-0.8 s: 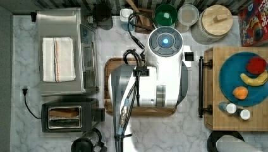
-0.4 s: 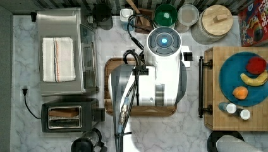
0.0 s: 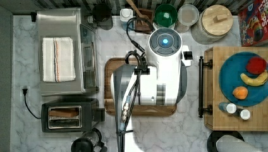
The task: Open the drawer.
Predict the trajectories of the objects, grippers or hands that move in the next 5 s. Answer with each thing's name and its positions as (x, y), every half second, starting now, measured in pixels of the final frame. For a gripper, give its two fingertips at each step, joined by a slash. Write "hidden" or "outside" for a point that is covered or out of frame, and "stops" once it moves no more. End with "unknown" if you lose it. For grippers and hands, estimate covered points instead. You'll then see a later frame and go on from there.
wooden drawer with black handle: (234, 88) (234, 88) (234, 88) (234, 88) (234, 88) (234, 88) (234, 88) (234, 88) (233, 88) (231, 88) (216, 88)
gripper: (167, 77)/(150, 64) (176, 77)/(155, 73) (192, 76)/(171, 75) (212, 78)/(191, 78) (218, 80)/(197, 79) (216, 74)/(196, 74) (208, 78)/(190, 78) (206, 86)/(188, 86) (205, 86)/(187, 84) (202, 86)/(185, 82) (186, 82)/(170, 79)

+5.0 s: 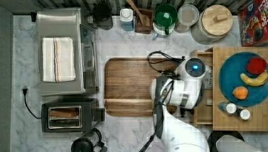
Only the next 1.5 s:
wooden drawer with black handle: (216, 88) (200, 88) (195, 88) (190, 88)
gripper: (186, 82)/(170, 79) (168, 81)/(152, 79) (160, 82)/(143, 79) (160, 81)/(144, 77)

